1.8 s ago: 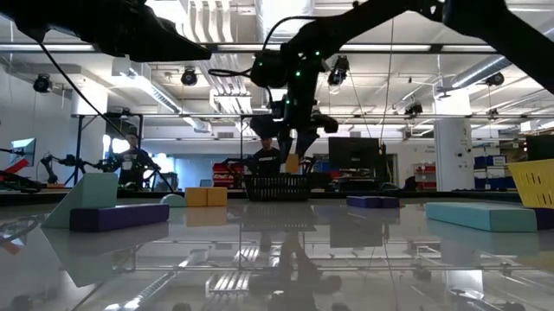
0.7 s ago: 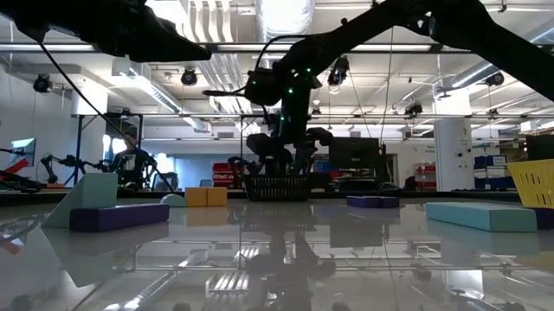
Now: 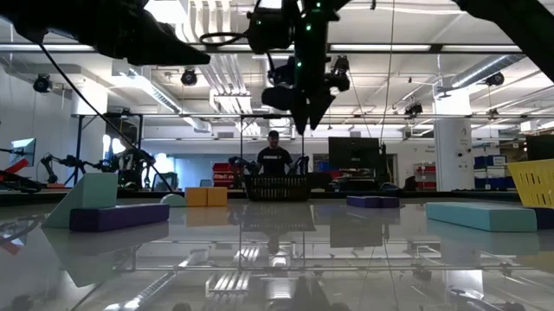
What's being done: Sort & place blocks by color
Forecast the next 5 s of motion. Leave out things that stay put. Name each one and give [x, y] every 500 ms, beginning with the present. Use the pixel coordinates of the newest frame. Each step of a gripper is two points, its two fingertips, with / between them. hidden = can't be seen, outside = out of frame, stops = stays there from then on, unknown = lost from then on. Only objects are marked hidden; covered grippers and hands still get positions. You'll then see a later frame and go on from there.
orange cube: [217, 196] [217, 196] [217, 196] [217, 196] [217, 196] [217, 196] [217, 196] [217, 196] [218, 195] [226, 182] [251, 138]
robot's left gripper: [208, 58]/[205, 58] [205, 66]/[202, 65] [206, 73]/[205, 70] [206, 146]/[208, 145] [223, 171]/[225, 176] [222, 172]/[224, 177] [220, 174]/[224, 180] [219, 191]/[223, 199] [220, 191]/[223, 197] [227, 180]/[230, 183] [253, 128]/[257, 129]
robot's right gripper: [306, 131]/[316, 126] [348, 119]/[355, 115] [358, 134]/[364, 133] [345, 118]/[349, 121] [345, 119]/[349, 122] [345, 119]/[349, 122] [345, 119]/[349, 122] [345, 119]/[349, 122] [345, 119]/[349, 122] [346, 117]/[350, 120] [349, 112]/[351, 115]

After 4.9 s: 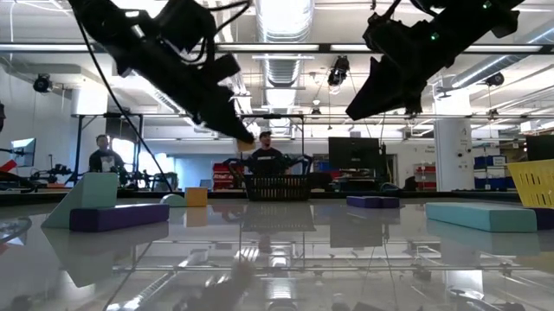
orange cube: [246, 143] [272, 119] hidden hidden hidden hidden hidden hidden hidden hidden hidden
robot's left gripper: [247, 137]/[251, 138] [273, 109]/[278, 110] [280, 129]/[285, 130] [266, 164]/[273, 165] [262, 167]/[271, 168] [266, 141]/[274, 142] [267, 85]/[272, 79] [253, 88]/[252, 79] [216, 113]/[218, 114] [211, 126]/[213, 128] [213, 125]/[213, 129]
robot's right gripper: [348, 113]/[351, 116] [349, 108]/[351, 110] [357, 92]/[358, 95] [368, 86]/[369, 90] [368, 88]/[369, 91] [368, 87]/[368, 91] [367, 86]/[368, 90] [360, 72]/[361, 76] [358, 69]/[359, 73] [355, 66]/[357, 72] [347, 48]/[349, 56]

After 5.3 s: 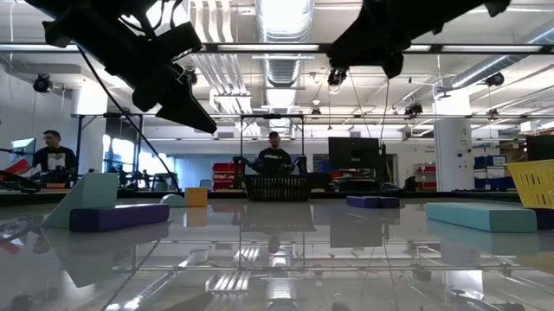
robot's right gripper: [327, 57]/[329, 64] [340, 126]/[344, 127] [356, 164]/[356, 164] [378, 189]/[378, 189] [376, 196]/[376, 196] [386, 195]/[386, 195] [388, 192]/[388, 192] [385, 190]/[385, 190] [384, 190]/[384, 190] [384, 189]/[384, 189] [380, 191]/[389, 190]

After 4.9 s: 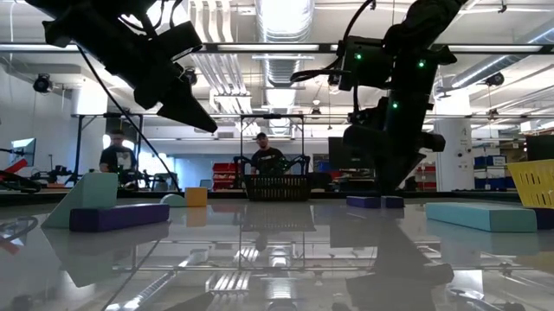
long purple block: [390, 202] [390, 202] [391, 202] [393, 202] [393, 198] [384, 178] [376, 157] [398, 134] [474, 110] hidden hidden
robot's right gripper: [381, 191]/[387, 190] [370, 180]/[386, 179] [378, 181]/[397, 181] [377, 188]/[397, 189] [383, 203]/[402, 202] [389, 202]/[397, 201] [371, 167]/[378, 167] [362, 135]/[367, 138] [457, 116]/[464, 118] outside outside

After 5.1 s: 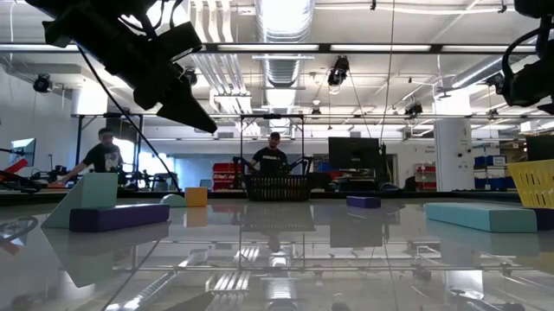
orange cube: [197, 197] [197, 197] [197, 197] [197, 197] [197, 197] [197, 197] [197, 197] [197, 197] [226, 148] [241, 44] [233, 6]
robot's left gripper: [213, 124]/[214, 127] [213, 125]/[214, 127] [211, 126]/[214, 128] [211, 133]/[213, 133] [205, 152]/[210, 155] [195, 189]/[200, 198] [196, 194]/[201, 204] [197, 195]/[201, 202] [224, 160]/[227, 163] [248, 39]/[252, 29] [235, 4]/outside
robot's right gripper: outside [505, 103]/[519, 112] [409, 57]/[410, 63] [359, 41]/[357, 45] [341, 53]/[340, 57] [345, 57]/[343, 61] [345, 57]/[343, 61] [345, 57]/[343, 62] [335, 50]/[334, 54] [283, 27]/[283, 27] [261, 6]/[263, 4]

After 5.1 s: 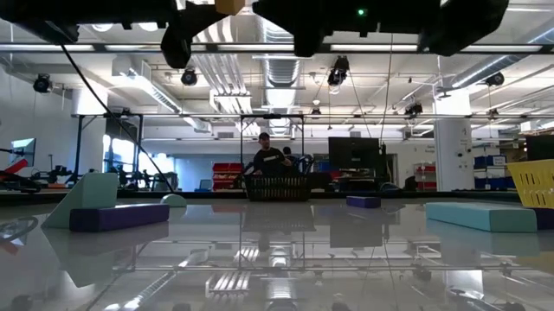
orange cube: [230, 3] [229, 3] [230, 5] [232, 13] [235, 22] [255, 75] [277, 129] [288, 169] hidden hidden hidden
robot's left gripper: [235, 4]/outside [235, 4]/outside [235, 6]/outside [235, 6]/outside [231, 22]/outside [199, 69]/[206, 58] [191, 76]/[202, 74] [192, 81]/[203, 79] [192, 83]/[203, 82] [193, 82]/[203, 81] [195, 93]/[206, 93]
robot's right gripper: [255, 8]/[261, 4] [231, 6]/outside outside [228, 1]/outside [234, 26]/[241, 20] [252, 70]/[258, 68] [279, 134]/[285, 137] [284, 166]/[292, 169] [288, 167]/[298, 169] [284, 166]/[298, 169] [297, 158]/[308, 158]

